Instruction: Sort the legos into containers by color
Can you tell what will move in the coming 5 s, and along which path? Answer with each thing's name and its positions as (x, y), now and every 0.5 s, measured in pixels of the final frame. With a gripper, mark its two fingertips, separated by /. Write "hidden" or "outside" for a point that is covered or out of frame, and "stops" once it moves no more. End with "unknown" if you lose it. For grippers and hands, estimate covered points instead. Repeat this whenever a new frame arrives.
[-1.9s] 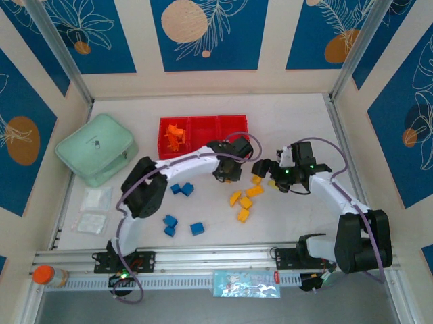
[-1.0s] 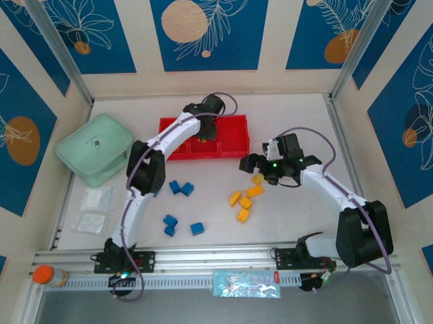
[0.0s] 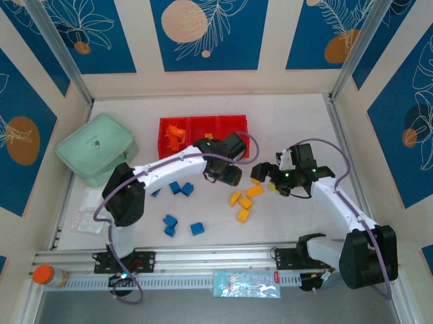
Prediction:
yellow curved lego brick: (235, 198) (235, 198) (235, 198) (232, 196) (220, 176) (201, 138) stops
robot's left gripper: (221, 175)/(234, 179) (228, 191)/(239, 196) (228, 197)/(237, 201) (230, 196)/(235, 199) (212, 170)/(217, 171) (197, 133)/(201, 133) (195, 134)/(203, 135) (217, 159)/(229, 162) (239, 181)/(251, 189) (248, 183)/(260, 192) (251, 186)/(261, 195)
robot's right gripper: (252, 176)/(269, 186) (255, 180)/(271, 191) (255, 179)/(271, 190) (255, 179)/(271, 189) (243, 173)/(259, 182) (238, 167)/(255, 176) (241, 165)/(258, 174) (254, 167)/(271, 178) (268, 175)/(284, 188) (278, 172)/(293, 188) (279, 170)/(292, 186)

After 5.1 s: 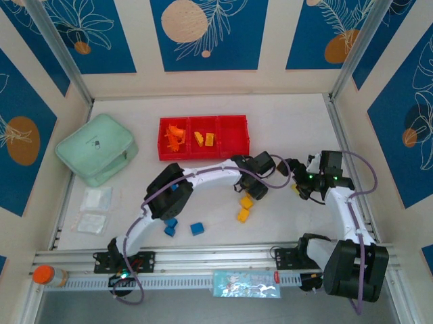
long yellow lego brick: (254, 191) (246, 187) (237, 184) (218, 154) (206, 136) hidden (206, 133) (206, 133) (206, 133) (206, 133) hidden
robot's left gripper: (251, 186)/(260, 194) (250, 185)/(256, 191) (238, 175)/(243, 180) (206, 136)/(213, 137) (201, 127)/(213, 128) (215, 139)/(232, 141) (234, 170)/(254, 172) (242, 175)/(261, 177) (241, 175)/(253, 178) (241, 175)/(248, 177) (223, 148)/(231, 149)
robot's right gripper: (279, 169)/(292, 186) (279, 169)/(292, 185) (270, 171)/(284, 185) (245, 169)/(262, 179) (246, 166)/(262, 177) (257, 163)/(273, 175) (271, 167)/(285, 182) (277, 166)/(290, 182) (276, 166)/(289, 182) (274, 167)/(287, 182) (251, 172)/(268, 181)

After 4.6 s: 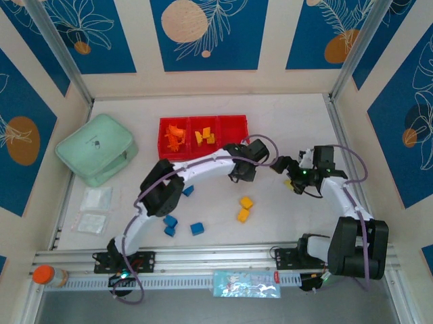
yellow lego brick: (246, 202) (246, 202) (246, 202) (246, 202) (246, 202) (246, 202) hidden hidden hidden hidden (204, 146)
robot's left gripper: (240, 173)/(246, 175) (214, 141)/(221, 142) (197, 136)/(207, 137) (204, 139)/(217, 140) (230, 172)/(246, 177) (238, 191)/(256, 199) (238, 202)/(254, 211) (241, 201)/(249, 207) (222, 163)/(231, 168) (199, 131)/(208, 133) (197, 135)/(212, 139)
robot's right gripper: (271, 168)/(285, 182) (247, 173)/(264, 181) (244, 169)/(262, 177) (252, 166)/(270, 175) (262, 174)/(279, 184) (274, 177)/(290, 191) (275, 179)/(290, 193) (275, 178)/(289, 192) (262, 174)/(278, 186) (246, 169)/(264, 179) (250, 166)/(268, 176)

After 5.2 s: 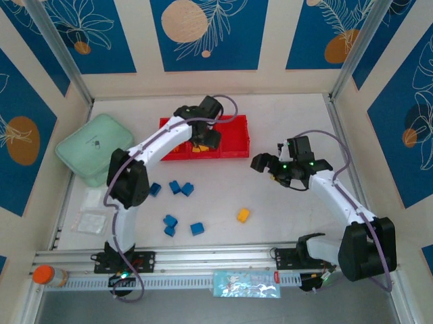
yellow lego brick: (243, 215) (243, 215) (243, 215) (242, 215) (242, 215) hidden hidden hidden (208, 133) stops
robot's left gripper: (199, 139)/(214, 144) (223, 188)/(239, 196) (233, 207)/(250, 216) (234, 215)/(246, 221) (236, 214)/(243, 218) (215, 171)/(222, 172) (201, 136)/(208, 136) (195, 131)/(209, 132) (177, 156)/(198, 156) (164, 188)/(186, 186) (154, 195)/(178, 191)
robot's right gripper: (254, 166)/(272, 176) (265, 177)/(283, 189) (268, 181)/(285, 194) (267, 182)/(283, 195) (265, 183)/(282, 196) (251, 178)/(268, 188) (234, 169)/(252, 175) (229, 166)/(248, 170) (213, 186)/(234, 183) (197, 216)/(217, 207) (189, 231)/(208, 219)

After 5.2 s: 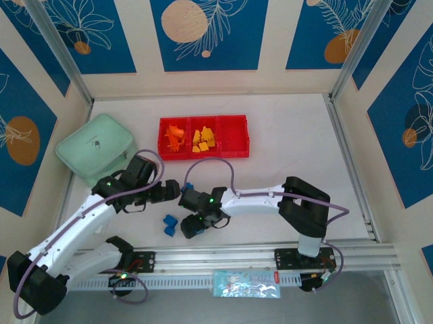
blue lego brick: (197, 229) hidden hidden hidden hidden (234, 145) (234, 145) (234, 145) (234, 145) hidden (234, 145)
robot's left gripper: (152, 196)/(175, 191) (151, 196)/(175, 191) (154, 189)/(177, 184) (166, 167)/(188, 162) (165, 162)/(187, 156) (160, 163)/(182, 157) (150, 184)/(172, 178) (143, 190)/(166, 183) (141, 192)/(165, 184) (144, 190)/(167, 182) (157, 173)/(180, 166)
robot's right gripper: (190, 230)/(207, 219) (197, 228)/(206, 222) (213, 187)/(223, 185) (237, 132)/(246, 132) (232, 128)/(245, 128) (219, 145)/(233, 142) (191, 182)/(206, 173) (184, 191)/(199, 180) (184, 191)/(193, 183) (189, 177)/(198, 171) (229, 134)/(239, 133)

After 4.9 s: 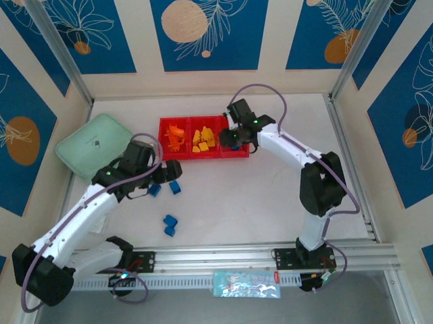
blue lego brick: (175, 188) (175, 188) (175, 188) hidden (175, 188) (176, 187) hidden hidden (227, 139) stops
robot's left gripper: (154, 176)/(177, 169) (160, 166)/(182, 159) (156, 167)/(178, 160) (141, 185)/(164, 177) (135, 191)/(158, 182) (135, 192)/(158, 183) (143, 186)/(166, 178) (157, 169)/(178, 161) (157, 167)/(178, 159) (148, 172)/(170, 164) (138, 185)/(161, 178)
robot's right gripper: (224, 141)/(233, 139) (227, 126)/(240, 124) (209, 145)/(225, 140) (178, 183)/(194, 174) (169, 188)/(183, 180) (175, 186)/(182, 182) (199, 158)/(206, 156) (230, 132)/(238, 131) (225, 130)/(238, 130) (202, 159)/(217, 154) (178, 197)/(194, 188)

